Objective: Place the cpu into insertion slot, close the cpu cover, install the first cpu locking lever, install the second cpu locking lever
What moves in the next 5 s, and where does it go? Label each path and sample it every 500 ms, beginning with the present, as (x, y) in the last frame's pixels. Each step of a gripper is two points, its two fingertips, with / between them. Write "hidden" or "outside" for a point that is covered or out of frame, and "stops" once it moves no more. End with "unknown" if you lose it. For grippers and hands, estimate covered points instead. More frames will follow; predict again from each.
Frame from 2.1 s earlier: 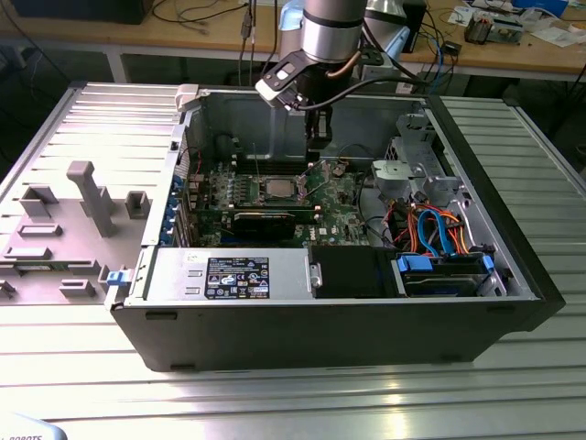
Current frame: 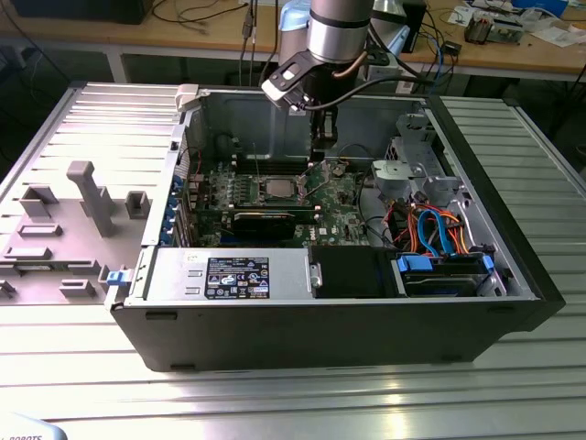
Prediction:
gripper: (316, 160)/(316, 159) (316, 160)/(316, 159) (317, 160)/(317, 159) (318, 160)/(318, 160) (318, 160)/(318, 160) (321, 160)/(320, 160) (321, 161)/(321, 161) (323, 161)/(323, 161) (324, 163)/(324, 162) (328, 165)/(328, 164) (331, 165)/(331, 165)

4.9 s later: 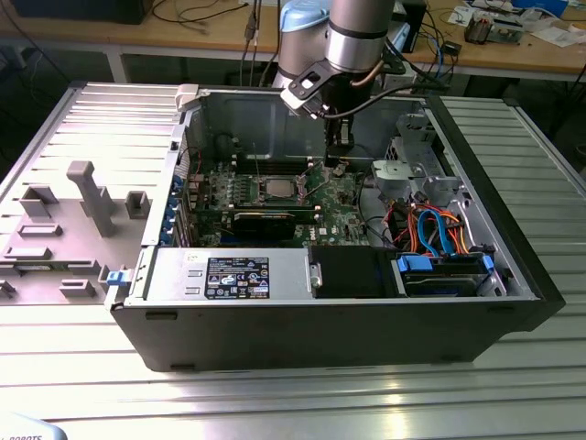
gripper: (331, 165)/(331, 165) (331, 165)/(331, 165) (331, 165)/(331, 165) (331, 165)/(331, 165) (332, 165)/(331, 165) (335, 166)/(335, 165) (338, 167)/(338, 167) (339, 171)/(339, 171) stops

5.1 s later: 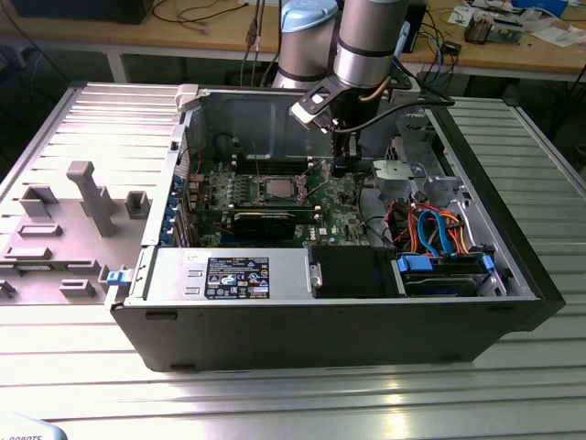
gripper: (338, 175)/(338, 174) (336, 174)/(336, 174) (333, 174)/(333, 174) (329, 174)/(329, 174) (325, 174)/(325, 174) stops

